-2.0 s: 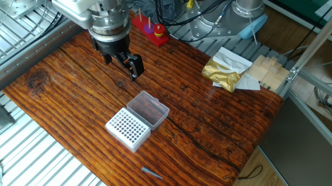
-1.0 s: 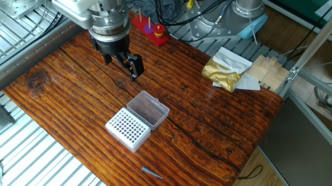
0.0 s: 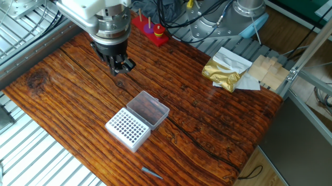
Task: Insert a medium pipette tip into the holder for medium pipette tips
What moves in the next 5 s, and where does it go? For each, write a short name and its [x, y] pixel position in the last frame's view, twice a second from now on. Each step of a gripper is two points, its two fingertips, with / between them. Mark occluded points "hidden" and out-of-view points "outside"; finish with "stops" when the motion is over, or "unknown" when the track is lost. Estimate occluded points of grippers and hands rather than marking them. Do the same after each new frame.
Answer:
gripper: [115, 72]/[114, 72] [116, 75]/[115, 74] [121, 80]/[121, 80] [128, 86]/[128, 86] [137, 95]/[137, 95] [147, 96]/[146, 96] [153, 91]/[152, 91] stops

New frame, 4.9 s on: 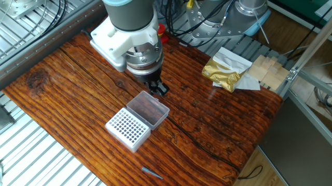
gripper: [153, 91]/[153, 91] [151, 91]/[151, 91] [149, 94]/[148, 94] [143, 102]/[143, 102] [143, 103]/[142, 103] [146, 111]/[146, 111] [153, 126]/[152, 126] [158, 140]/[158, 140] [155, 146]/[154, 145] [149, 147]/[148, 147] [145, 146]/[145, 146]

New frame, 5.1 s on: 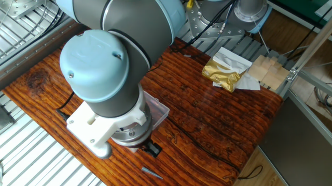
gripper: [144, 146]/[144, 146] [140, 151]/[140, 151] [136, 153]/[136, 152] [135, 159]/[135, 159] [133, 166]/[133, 166] [125, 170]/[125, 170] [120, 180]/[119, 180] [135, 175]/[134, 175] [149, 168]/[149, 168] [149, 168]/[149, 169] [151, 172]/[150, 173]

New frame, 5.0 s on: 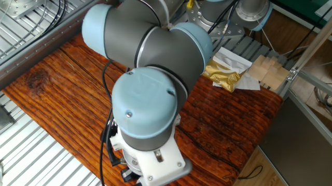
gripper: [151, 173]/[150, 173] [148, 177]/[147, 177] [149, 177]/[149, 178] [149, 172]/[148, 173] [142, 175]/[141, 176] [154, 170]/[154, 170] [160, 165]/[160, 165] [159, 163]/[159, 164] [156, 165]/[155, 165] [150, 167]/[149, 167] [148, 167]/[146, 170]

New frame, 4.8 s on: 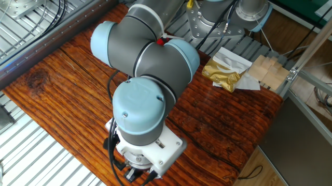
gripper: [148, 168]/[147, 169] [150, 166]/[145, 172] [150, 165]/[143, 173] [150, 166]/[143, 174] [150, 167]/[143, 174] [152, 166]/[144, 175] [156, 162]/[147, 173] [156, 158]/[147, 169] [153, 159]/[144, 169] [152, 162]/[143, 172] [152, 165]/[143, 175]

